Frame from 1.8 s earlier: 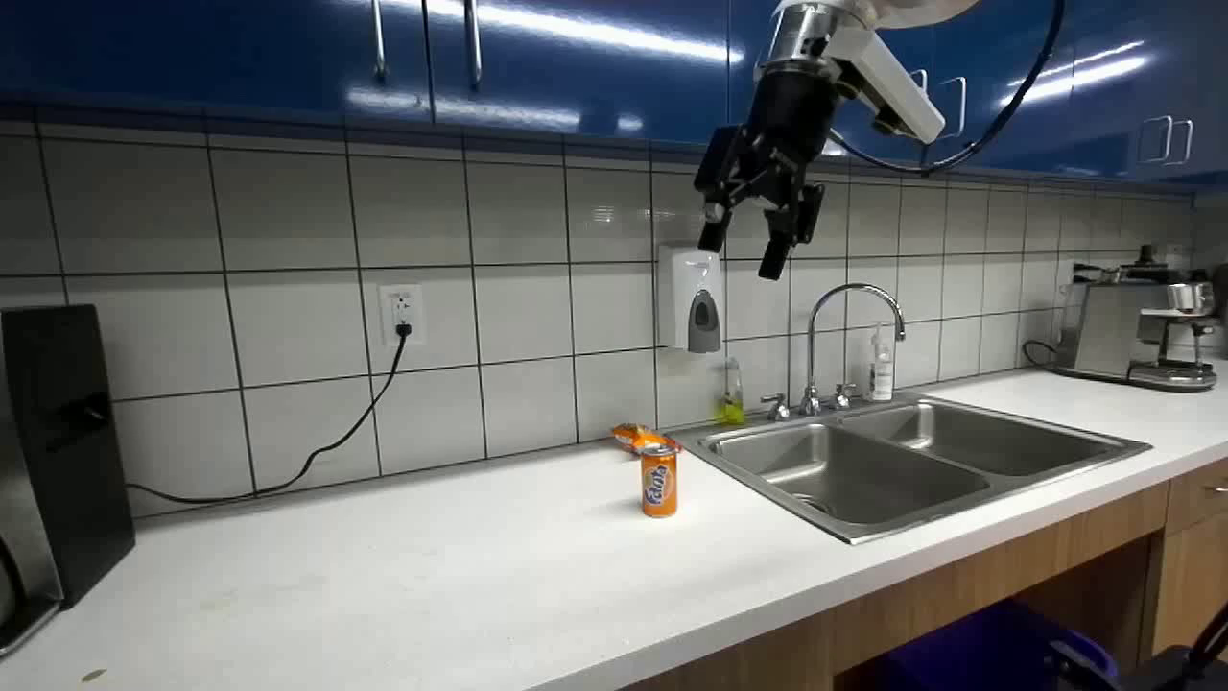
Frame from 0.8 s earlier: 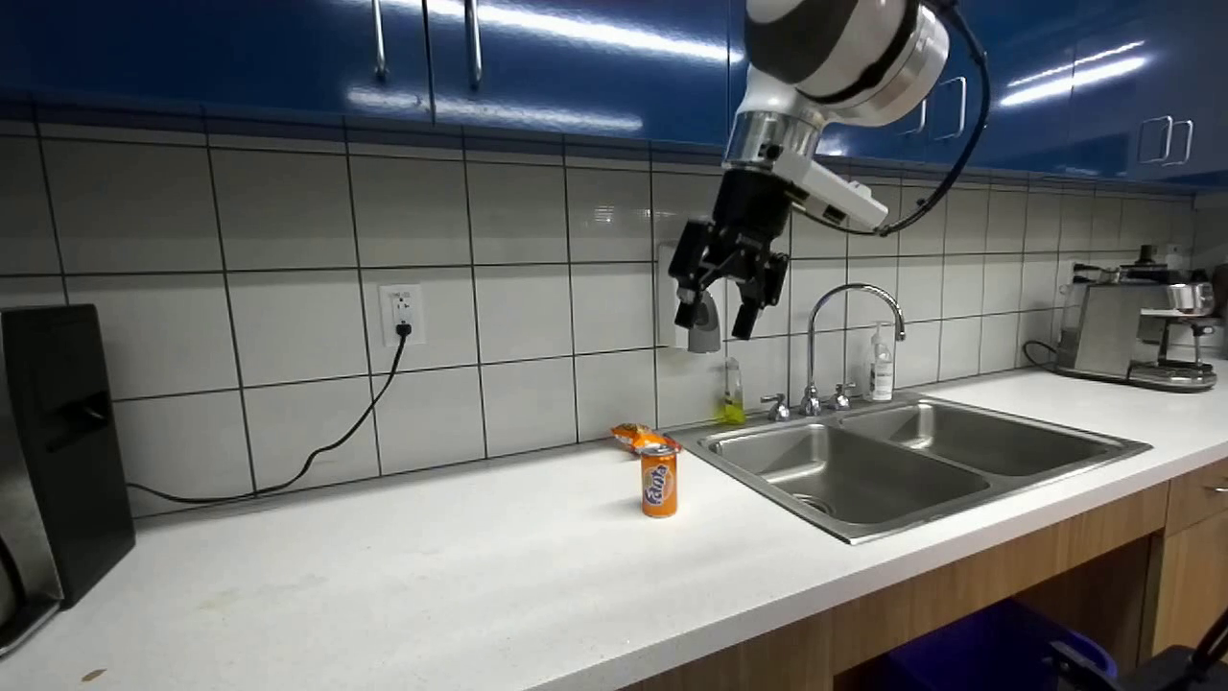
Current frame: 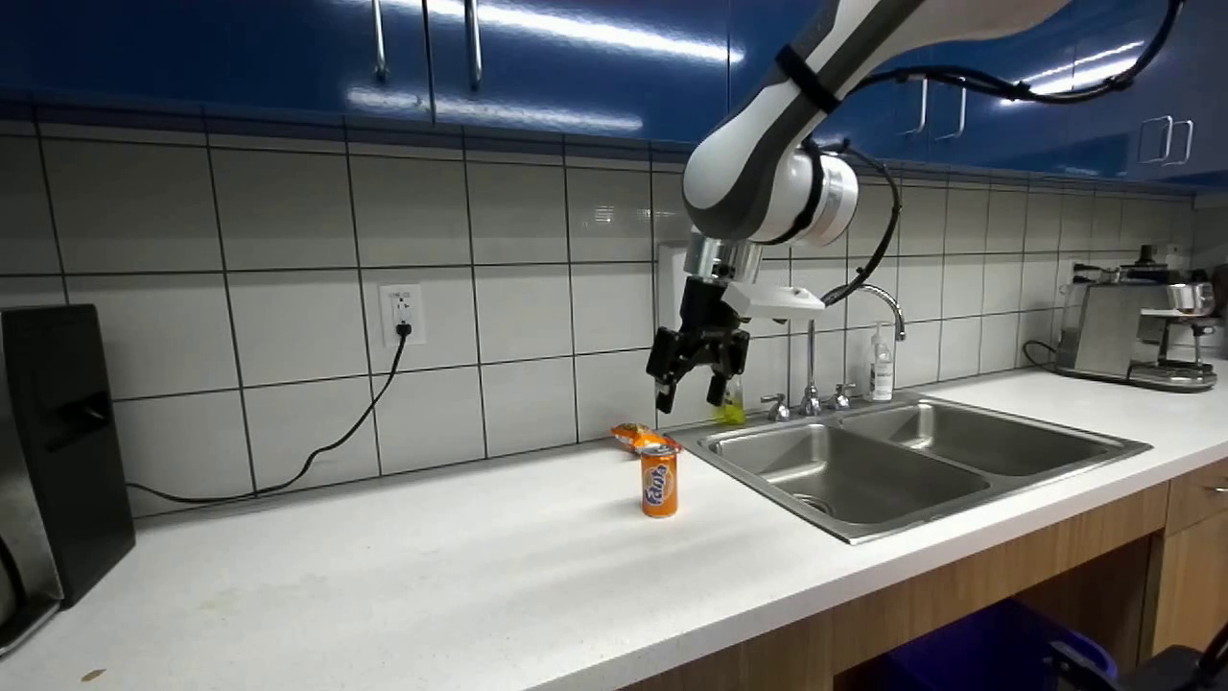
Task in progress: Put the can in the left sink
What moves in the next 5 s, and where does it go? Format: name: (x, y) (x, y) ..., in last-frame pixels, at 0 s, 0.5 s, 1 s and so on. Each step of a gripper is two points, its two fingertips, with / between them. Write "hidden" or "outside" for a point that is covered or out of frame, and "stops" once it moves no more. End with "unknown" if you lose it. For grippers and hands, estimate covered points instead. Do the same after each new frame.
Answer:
orange Fanta can: (658, 482) (658, 482) (658, 482) (658, 482) (658, 482) (658, 482) (658, 482) (659, 481) (656, 475) (646, 456) (642, 438)
gripper: (710, 402)/(666, 411) (697, 418)/(656, 430) (692, 428)/(653, 442) (683, 435)/(644, 451) (678, 439)/(640, 455) (681, 447)/(643, 464) (680, 458)/(643, 475) (670, 465)/(646, 476) (669, 465)/(644, 477) (654, 443)/(628, 452) (653, 421)/(626, 428)

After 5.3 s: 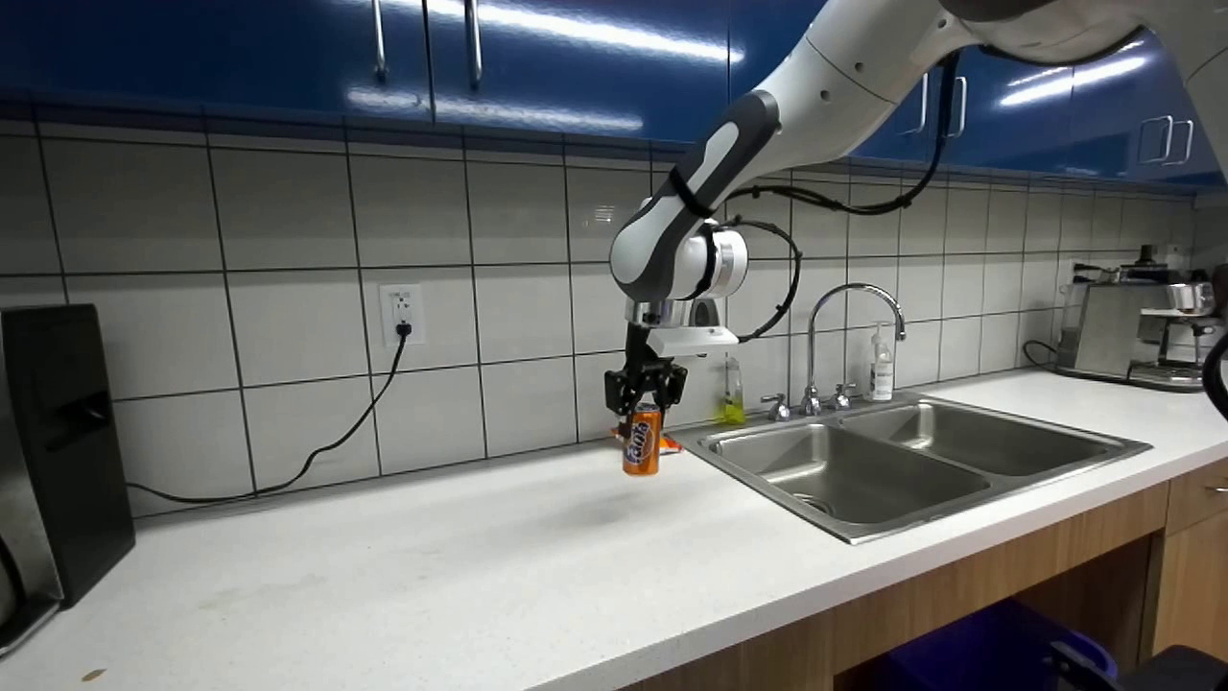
orange Fanta can: (643, 440) (643, 440) (648, 441) (675, 434) (717, 428) (764, 422) (814, 421) (858, 426) (868, 450) (864, 470) (857, 487)
gripper: (654, 428)/(627, 435) (654, 428)/(627, 435) (658, 431)/(631, 438) (686, 422)/(658, 429) (729, 418)/(701, 424) (776, 411)/(747, 417) (829, 411)/(798, 415) (874, 418)/(841, 422) (884, 443)/(851, 448) (879, 463)/(847, 467) (869, 479)/(838, 483)

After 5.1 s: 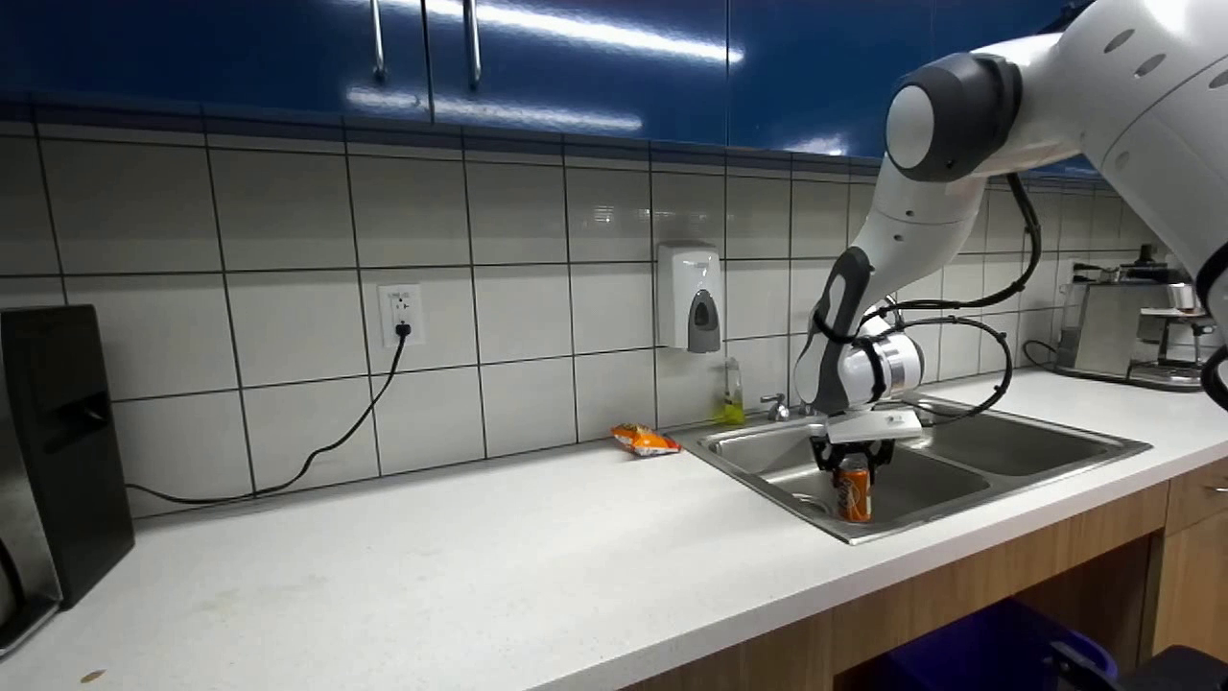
gripper: (869, 481)/(837, 485) (867, 491)/(837, 495) (865, 498)/(835, 501) (869, 492)/(827, 497) (863, 481)/(818, 486) (853, 464)/(809, 469) (842, 444)/(799, 450) (823, 437)/(779, 443) stops

